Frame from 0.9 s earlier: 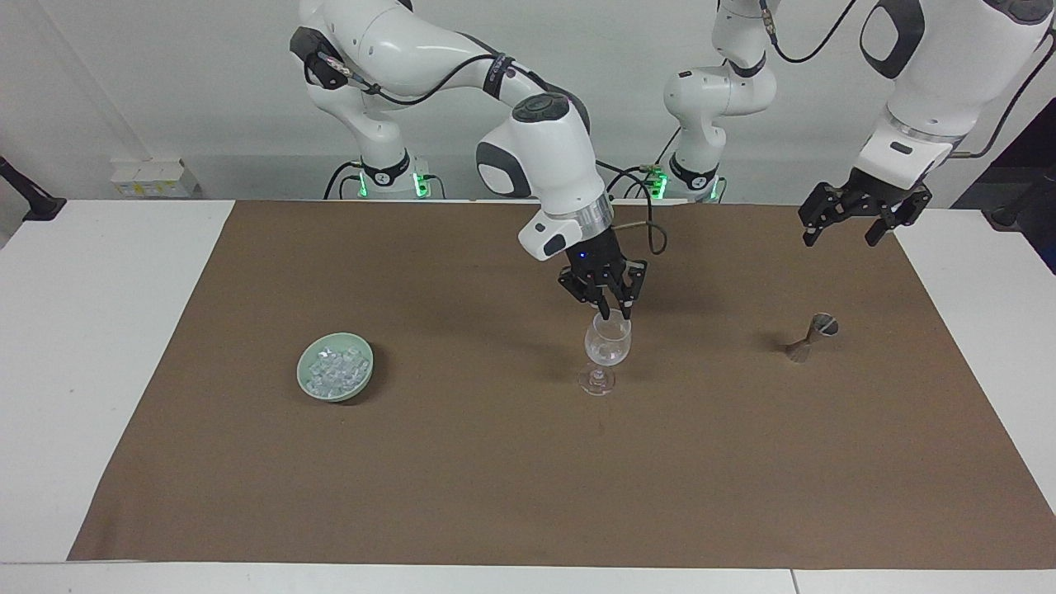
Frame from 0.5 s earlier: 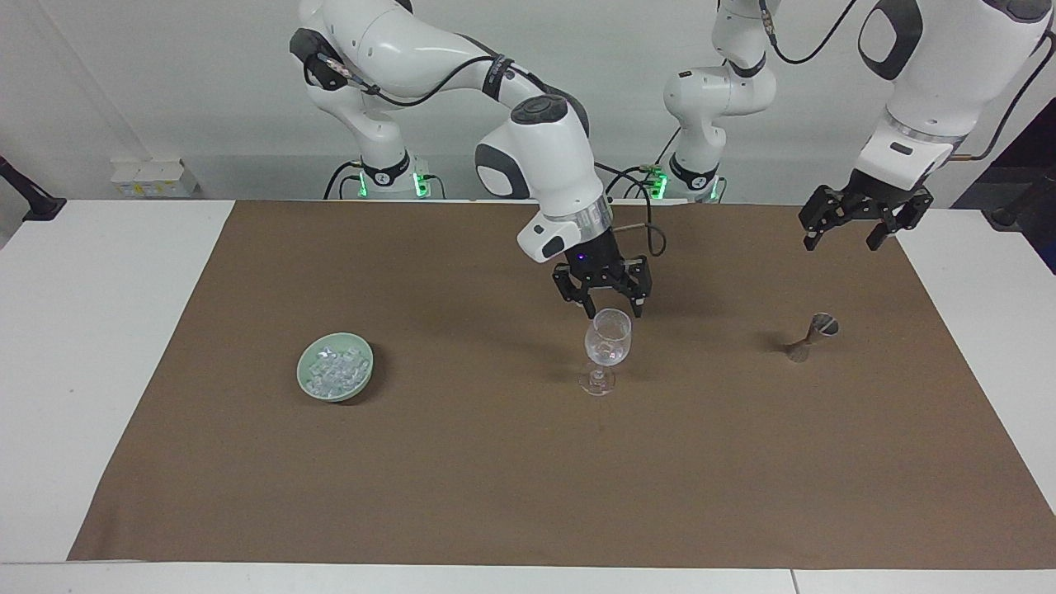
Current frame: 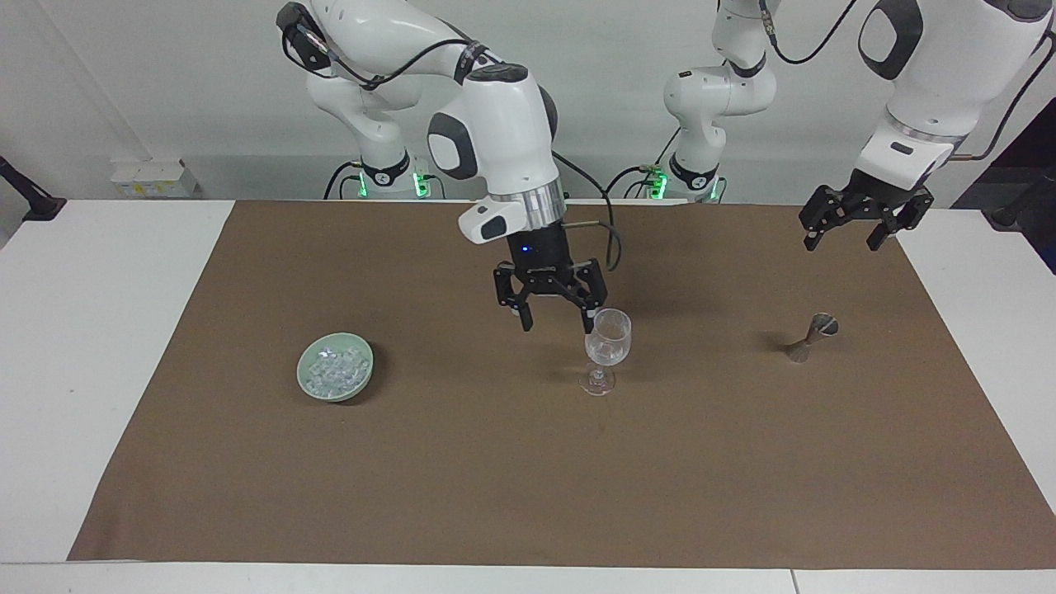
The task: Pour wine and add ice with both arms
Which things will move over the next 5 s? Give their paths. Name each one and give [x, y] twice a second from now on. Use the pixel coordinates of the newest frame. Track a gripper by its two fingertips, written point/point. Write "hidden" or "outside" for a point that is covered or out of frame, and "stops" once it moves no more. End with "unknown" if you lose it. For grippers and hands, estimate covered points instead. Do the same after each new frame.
robot's right gripper: [530, 328]/[587, 330] [403, 318]/[461, 331] [296, 259]/[354, 274] [232, 217]/[292, 228] [219, 212]/[276, 220] [221, 211]/[279, 218] [222, 210]/[280, 215] [223, 210]/[281, 215] [223, 210]/[281, 215] [212, 209]/[269, 216] [203, 207]/[259, 215]

